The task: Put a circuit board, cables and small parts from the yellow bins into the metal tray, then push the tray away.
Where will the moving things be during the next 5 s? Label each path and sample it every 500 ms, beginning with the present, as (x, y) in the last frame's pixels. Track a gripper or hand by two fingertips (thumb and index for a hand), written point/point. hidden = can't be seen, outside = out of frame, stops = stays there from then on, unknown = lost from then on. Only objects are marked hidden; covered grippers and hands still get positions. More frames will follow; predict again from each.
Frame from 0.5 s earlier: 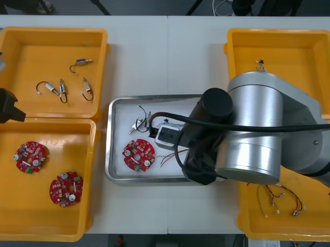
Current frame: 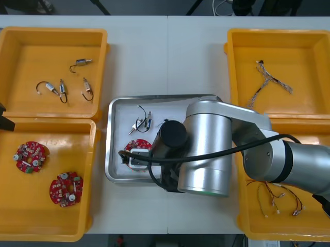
metal tray: (166, 139) (166, 139) (166, 139) (166, 137) (164, 126) (166, 105) (169, 90) (168, 79) (165, 66) (166, 56) (167, 48)
round red circuit board: (139, 154) (139, 154) (139, 154) (138, 153) (136, 143) (137, 123) (141, 105) (141, 93) (139, 80) (140, 69) (142, 60)
small silver solenoid with black wire: (137, 125) (137, 125) (137, 125) (137, 123) (134, 114) (135, 96) (139, 80) (140, 69) (140, 57) (141, 46) (143, 38)
small silver solenoid with black wire: (147, 123) (147, 123) (147, 123) (147, 121) (144, 112) (144, 94) (149, 78) (150, 67) (150, 55) (151, 45) (153, 37)
thin grey cable with black connector: (185, 125) (185, 125) (185, 125) (184, 123) (181, 113) (180, 94) (184, 79) (184, 69) (183, 59) (184, 49) (185, 42)
red, black and yellow cable: hidden hidden (185, 155) (184, 154) (182, 142) (182, 119) (185, 103) (184, 92) (182, 79) (183, 69) (184, 62)
right gripper: (169, 166)/(167, 180) (167, 171)/(166, 183) (164, 177)/(164, 185) (163, 177)/(163, 183) (162, 164)/(162, 171) (161, 140)/(161, 147) (162, 121)/(162, 128) (160, 108)/(160, 115) (158, 95)/(157, 101) (161, 83)/(160, 90) (163, 75)/(162, 82)

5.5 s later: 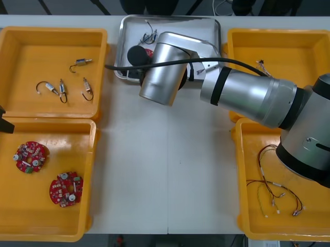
round red circuit board: (143, 62) (143, 62) (143, 62) (143, 62) (143, 62) (142, 56) (143, 45) (145, 34) (145, 23) (144, 14) hidden
small silver solenoid with black wire: (144, 38) hidden (144, 38) hidden hidden (143, 36) (144, 27) (145, 16) (146, 7) hidden hidden
small silver solenoid with black wire: (153, 37) (153, 37) (153, 37) (153, 37) (152, 38) (150, 36) (151, 27) (153, 17) (155, 9) hidden hidden
right gripper: (162, 77)/(160, 85) (164, 87)/(160, 100) (183, 98)/(178, 110) (228, 103)/(227, 112) (274, 120)/(274, 128) (304, 144)/(305, 152) (308, 153)/(309, 161) (306, 157)/(307, 165) (305, 160)/(305, 168) stops
human hand: outside outside (155, 19)/(131, 35) (156, 37)/(141, 60) (155, 42)/(142, 63) (150, 42)/(139, 58) (151, 33)/(140, 47) (153, 23)/(141, 36) (154, 11)/(142, 25) (154, 2)/(140, 17) outside

